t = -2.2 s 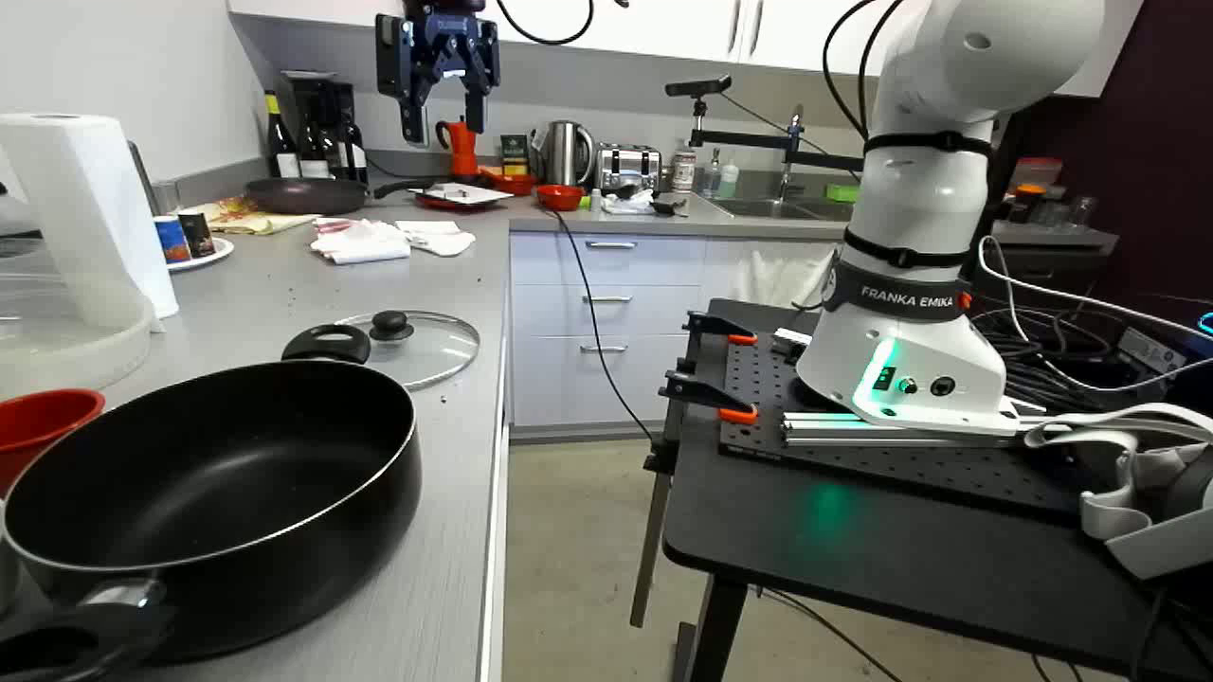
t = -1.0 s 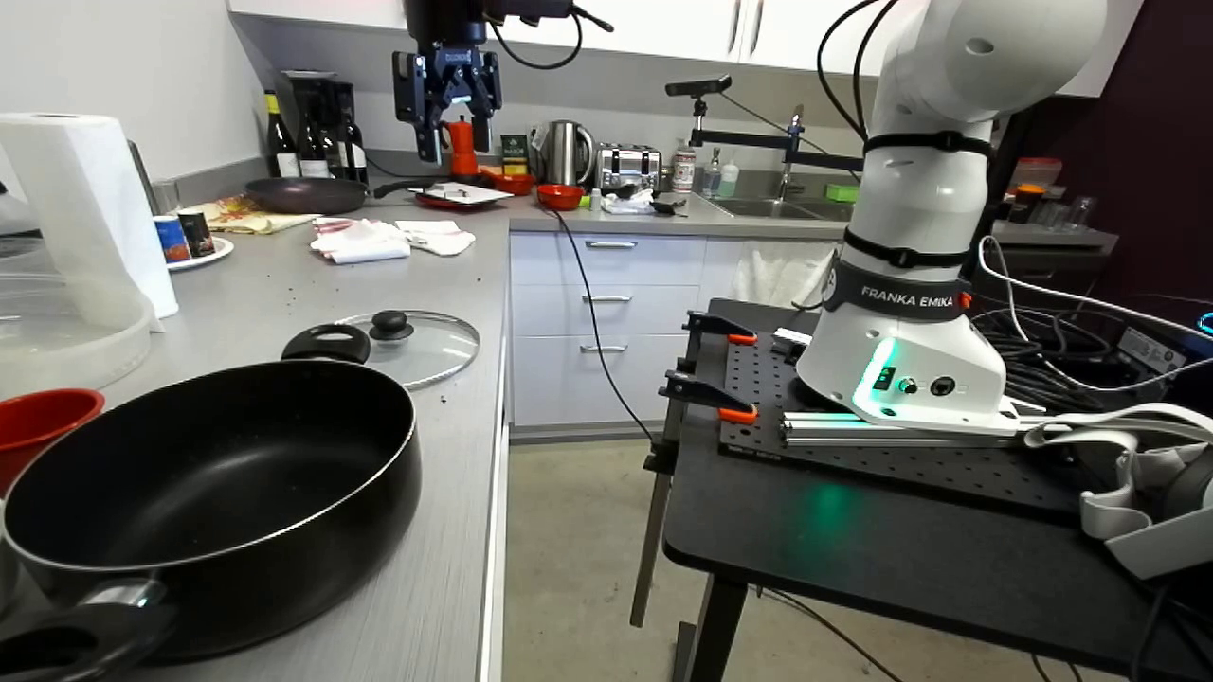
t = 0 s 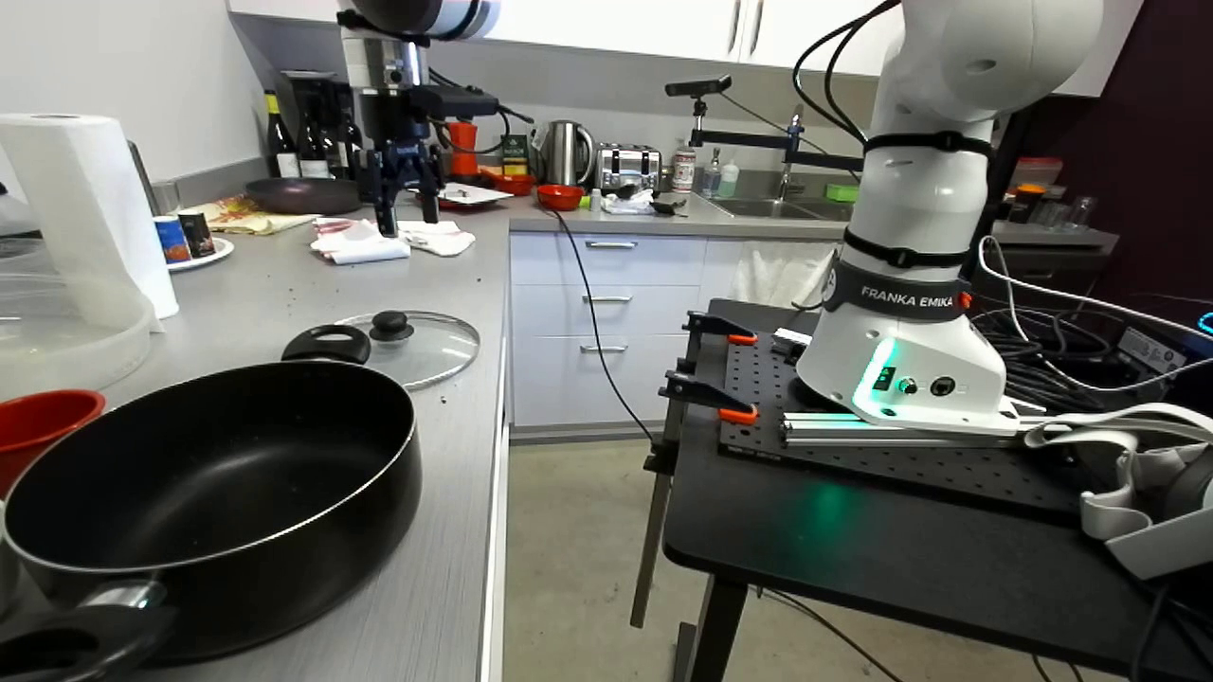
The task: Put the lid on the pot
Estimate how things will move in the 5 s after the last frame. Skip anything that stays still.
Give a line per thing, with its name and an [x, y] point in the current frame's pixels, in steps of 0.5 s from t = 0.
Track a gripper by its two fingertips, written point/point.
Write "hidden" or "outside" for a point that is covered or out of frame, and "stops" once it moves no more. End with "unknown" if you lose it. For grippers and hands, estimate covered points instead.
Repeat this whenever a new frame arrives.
glass lid with black knob: [390, 349] [390, 349] [390, 349] [390, 349] [392, 349] [394, 349] [391, 346] [378, 338] [352, 303] [325, 268] [303, 254]
gripper: [430, 223]/[392, 237] [414, 257]/[377, 274] [405, 281]/[369, 300] [405, 302]/[369, 323] [398, 318]/[377, 331] [396, 320]/[378, 331] [396, 320]/[378, 331] [385, 311]/[366, 322] [360, 277]/[340, 287] [333, 237]/[313, 246] [311, 212]/[292, 224]

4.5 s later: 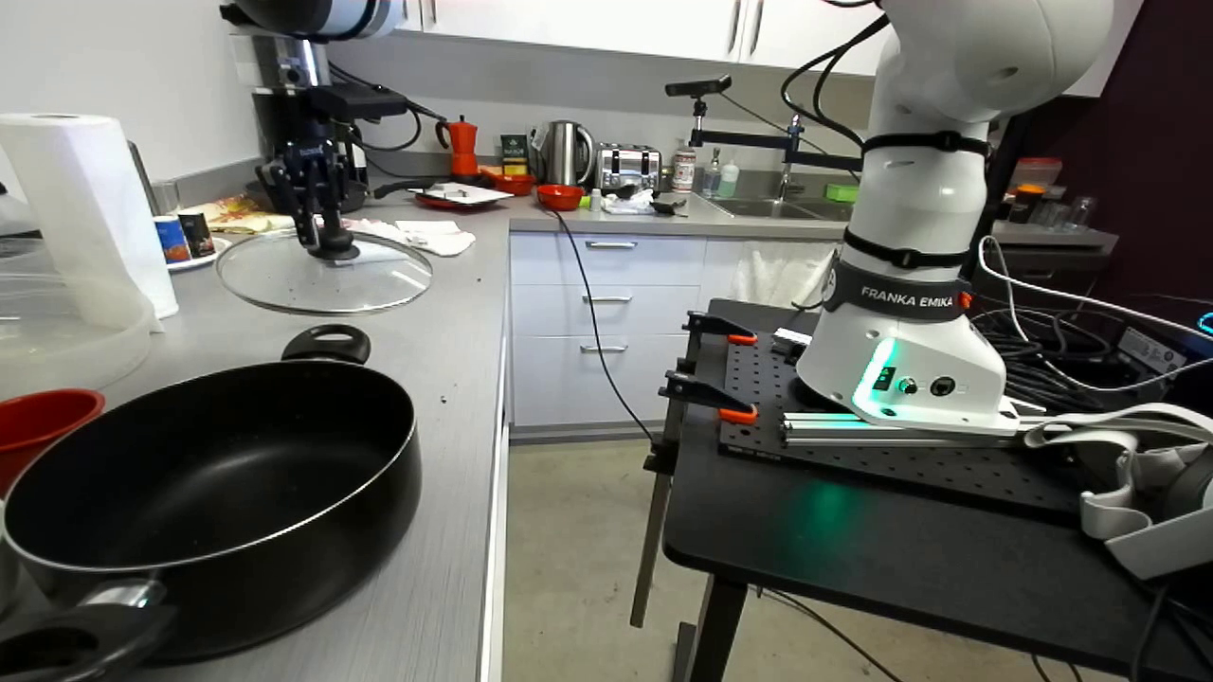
glass lid with black knob: [326, 269] [305, 255] [287, 253] [281, 277] [282, 321] [268, 355] [248, 385] [229, 414] [214, 434] [205, 440] [203, 436]
gripper: [335, 239]/[314, 249] [313, 213]/[294, 225] [294, 212]/[276, 226] [284, 232]/[268, 248] [284, 273]/[273, 292] [265, 305]/[257, 329] [249, 326]/[245, 352] [232, 352]/[229, 381] [214, 373]/[211, 403] [200, 372]/[197, 403] [202, 368]/[199, 398]

